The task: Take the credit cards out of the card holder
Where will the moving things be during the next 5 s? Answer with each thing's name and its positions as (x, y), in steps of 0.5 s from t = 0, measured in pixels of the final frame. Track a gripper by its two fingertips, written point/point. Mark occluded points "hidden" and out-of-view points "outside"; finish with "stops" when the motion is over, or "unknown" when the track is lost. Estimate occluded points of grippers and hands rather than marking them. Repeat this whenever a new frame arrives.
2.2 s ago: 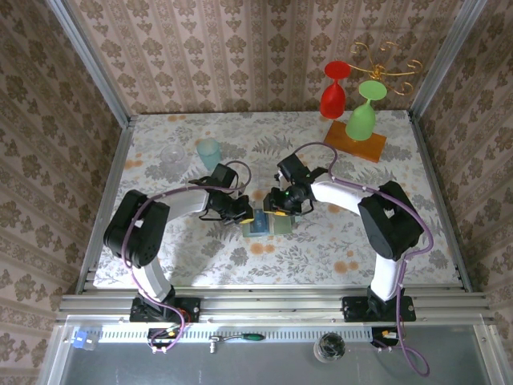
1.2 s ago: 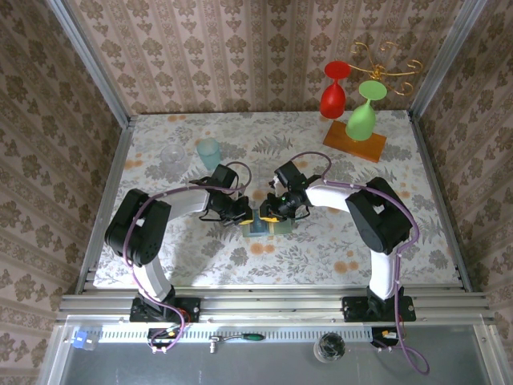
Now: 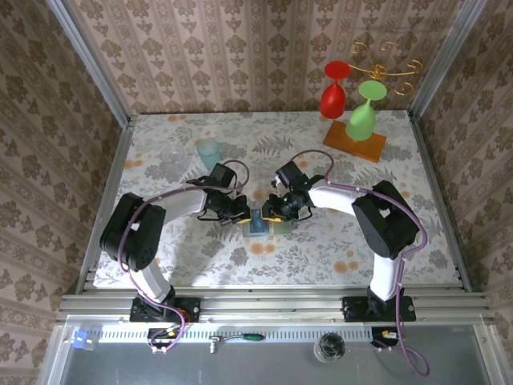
blue credit card: (258, 221) (258, 221) (259, 221) (261, 221) (262, 221) (262, 221) (262, 221) (262, 221) (262, 221) (265, 220) (271, 218)
robot's right gripper: (264, 216)/(270, 218) (261, 217)/(267, 218) (262, 219)/(267, 220) (266, 219)/(271, 220) (267, 218)/(273, 219) (268, 218)/(273, 220) (267, 218)/(272, 219) (267, 219)/(272, 220) (266, 218)/(269, 219) (271, 216)/(272, 217) (277, 212)/(277, 212)

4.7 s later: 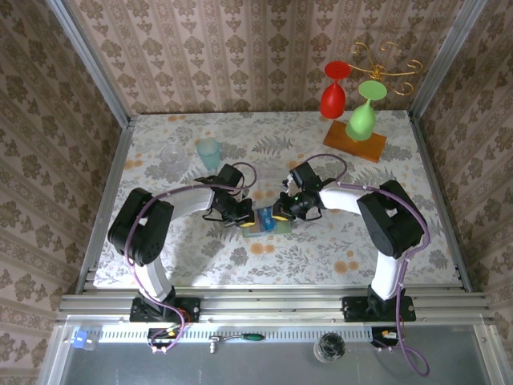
blue credit card: (267, 219) (273, 217) (280, 203) (279, 185) (278, 171) (276, 168) (274, 174) (275, 179) (275, 184) stops
robot's left gripper: (253, 223)/(253, 223) (254, 222)/(254, 222) (254, 212)/(254, 212) (251, 219)/(251, 219) (251, 222)/(251, 222) (250, 221)/(250, 220) (244, 218)/(245, 218) stops
robot's right gripper: (273, 215)/(274, 215) (279, 211)/(279, 211) (283, 197)/(283, 197) (284, 175)/(284, 175) (279, 167)/(279, 167) (277, 164)/(277, 164) (274, 170)/(274, 170) (276, 181)/(276, 181) (275, 183)/(276, 178) (278, 168)/(280, 164) (270, 189)/(274, 186)

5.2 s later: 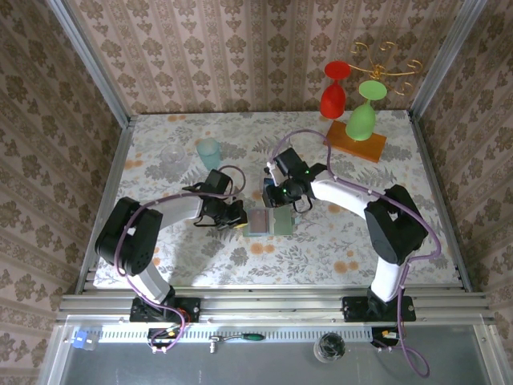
robot's left gripper: (246, 223)/(246, 223) (245, 227)/(245, 227) (245, 227)/(245, 227) (245, 227)/(245, 227) (243, 227)/(243, 227) (248, 216)/(251, 215) (253, 220)/(257, 218) (257, 217)/(260, 215) (271, 211)/(276, 208) (279, 213)/(285, 210) (265, 211)/(271, 208)
robot's right gripper: (266, 201)/(272, 199) (260, 211)/(268, 212) (252, 220)/(260, 222) (258, 222)/(266, 224) (262, 223)/(269, 225) (264, 223)/(269, 225) (264, 224)/(269, 225) (267, 221)/(271, 222) (281, 211)/(286, 213) (288, 209)/(294, 211) (279, 215)/(284, 217)

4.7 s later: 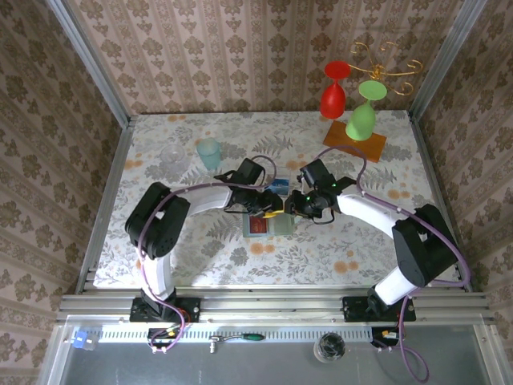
robot's left gripper: (277, 213)/(282, 210) (257, 215)/(262, 212) (251, 219)/(253, 218) (249, 221)/(249, 221) (249, 222)/(249, 222) (249, 222)/(249, 222) (249, 222)/(249, 222) (249, 221)/(249, 221) (255, 218)/(255, 218) (254, 223)/(254, 223) (253, 222)/(253, 222)
robot's right gripper: (287, 211)/(292, 212) (270, 215)/(276, 216) (264, 216)/(269, 217) (262, 219)/(268, 221) (261, 219)/(265, 220) (261, 219)/(266, 221) (264, 220)/(269, 221) stops

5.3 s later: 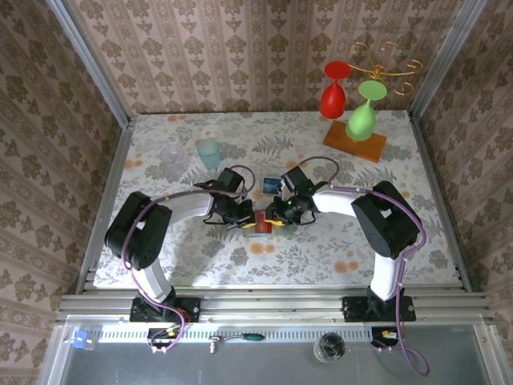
red credit card: (263, 221) (263, 221) (264, 221) (270, 219) (275, 221) (273, 220) (273, 219) (273, 211) (275, 193) (276, 174) (278, 166)
robot's left gripper: (254, 223)/(254, 223) (254, 223)/(254, 223) (254, 223)/(254, 223) (254, 224)/(254, 223) (254, 224)/(254, 224) (257, 222)/(257, 222) (255, 218)/(255, 218) (251, 216)/(251, 216) (247, 214)/(247, 214) (246, 211)/(246, 211) (245, 209)/(245, 209)
robot's right gripper: (267, 219)/(271, 221) (268, 220)/(270, 221) (271, 218)/(272, 219) (277, 216)/(278, 216) (283, 217)/(283, 218) (278, 218)/(280, 218) (275, 216)/(277, 217) (279, 213)/(279, 213) (283, 197)/(283, 197) (282, 164)/(282, 164) (280, 165)/(280, 165)

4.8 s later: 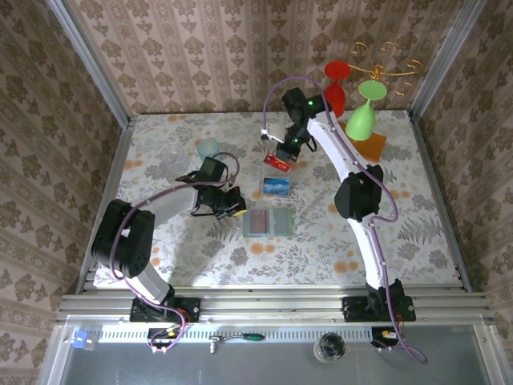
red credit card: (277, 163) (280, 172) (278, 171) (278, 169) (277, 167) (277, 163) (278, 166) (276, 170) stops
robot's right gripper: (279, 159)/(279, 159) (281, 168)/(281, 168) (279, 167)/(279, 167) (279, 165)/(279, 165) (280, 164)/(280, 164) (279, 158)/(279, 158) (280, 163)/(280, 163) (281, 169)/(281, 168) (282, 167)/(283, 163) (277, 162)/(280, 155) (275, 172)/(279, 164)

